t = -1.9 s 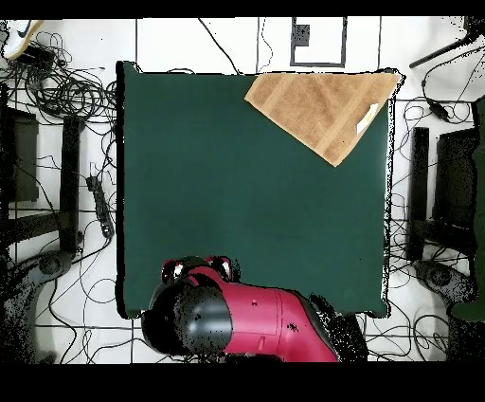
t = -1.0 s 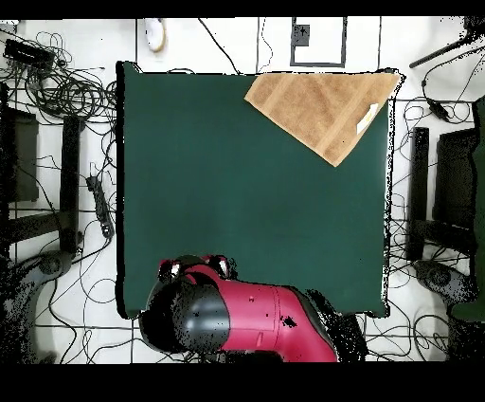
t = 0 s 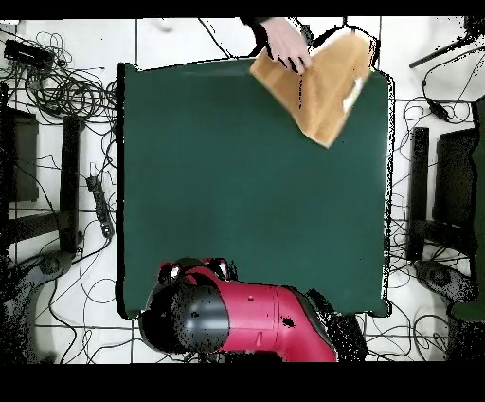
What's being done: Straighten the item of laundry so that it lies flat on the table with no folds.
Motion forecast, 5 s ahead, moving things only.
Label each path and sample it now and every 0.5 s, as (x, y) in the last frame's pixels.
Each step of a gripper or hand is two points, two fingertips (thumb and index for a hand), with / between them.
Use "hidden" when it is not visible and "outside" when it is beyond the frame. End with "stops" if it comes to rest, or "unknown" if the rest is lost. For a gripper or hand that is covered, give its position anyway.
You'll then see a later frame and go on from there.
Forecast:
tan towel: (318, 83) (249, 144) (277, 192) stops
human hand: (273, 60)/(292, 71) (246, 114)/(264, 135) (239, 129)/(251, 140) (238, 61)/(251, 71) outside outside outside outside outside outside outside
gripper: (191, 262)/(210, 260) (191, 262)/(210, 260) (191, 262)/(210, 260) (191, 262)/(211, 261) (191, 262)/(211, 261) (191, 262)/(211, 261) (191, 262)/(211, 261) (191, 262)/(211, 261) (191, 262)/(211, 261) (189, 268)/(208, 264) (185, 287)/(203, 280)

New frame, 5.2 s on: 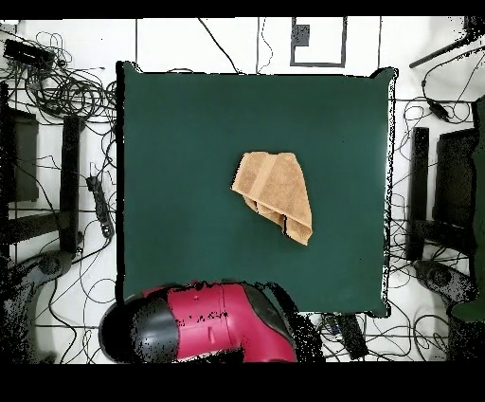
gripper: (189, 295)/(206, 289) (194, 299)/(212, 293) (190, 256)/(207, 251) (173, 228)/(188, 224) (179, 215)/(193, 211) (216, 203)/(230, 201) (253, 193)/(268, 192) (239, 195)/(254, 193) (215, 204)/(228, 202) (219, 202)/(233, 200) (222, 196)/(237, 193)

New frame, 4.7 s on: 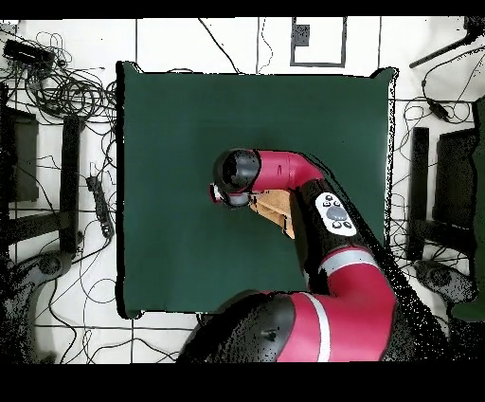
tan towel: (277, 192) (277, 192) (277, 192) (277, 192) (277, 192) (271, 194) (264, 193) (263, 192) (256, 187) (250, 183) (250, 183)
gripper: (221, 199)/(235, 197) (219, 194)/(234, 192) (216, 181)/(232, 179) (236, 170)/(252, 168) (252, 172)/(267, 170) (238, 184)/(252, 183) (226, 184)/(240, 183) (224, 182)/(238, 181) (220, 176)/(234, 174) (218, 172)/(218, 172) (215, 174)/(215, 174)

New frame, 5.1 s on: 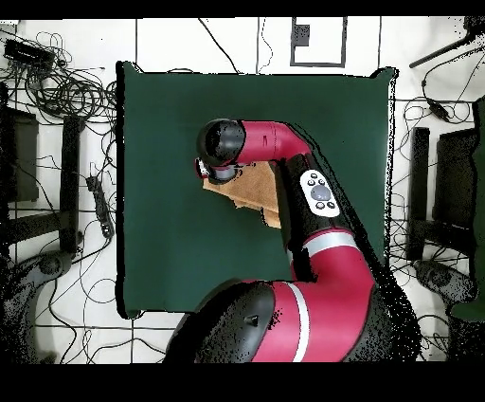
gripper: (215, 174)/(215, 174) (216, 170)/(216, 170) (217, 166)/(217, 166) (218, 165)/(218, 165) (216, 165)/(216, 165) (215, 161)/(215, 161) (208, 151)/(208, 151) (200, 148)/(200, 148) (202, 153)/(202, 153) (207, 156)/(207, 156) (208, 157)/(208, 157)

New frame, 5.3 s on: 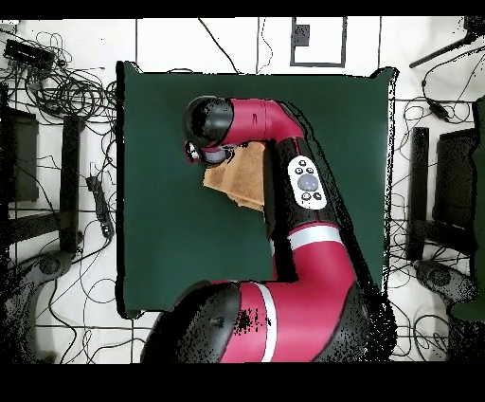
gripper: (209, 158)/(209, 158) (209, 158)/(209, 158) (209, 157)/(209, 157) (209, 157)/(209, 157) (197, 158)/(211, 156) (197, 158)/(211, 156) (197, 160)/(211, 157) (199, 161)/(213, 159) (204, 164)/(218, 161) (208, 161)/(222, 159) (211, 162)/(224, 160)

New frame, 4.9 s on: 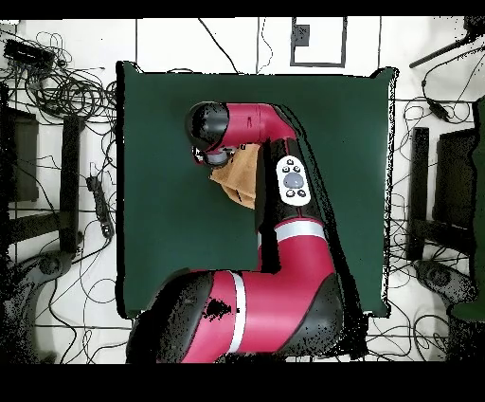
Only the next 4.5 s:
tan towel: (253, 180) (254, 180) (258, 181) (263, 182) stops
gripper: (210, 162)/(224, 160) (214, 163)/(228, 160) (221, 159)/(235, 156) (229, 152)/(241, 151) (238, 151)/(238, 151) (238, 151)/(238, 151) (238, 155)/(238, 155) (241, 161)/(241, 161) (250, 165)/(250, 165) (254, 150)/(254, 150)

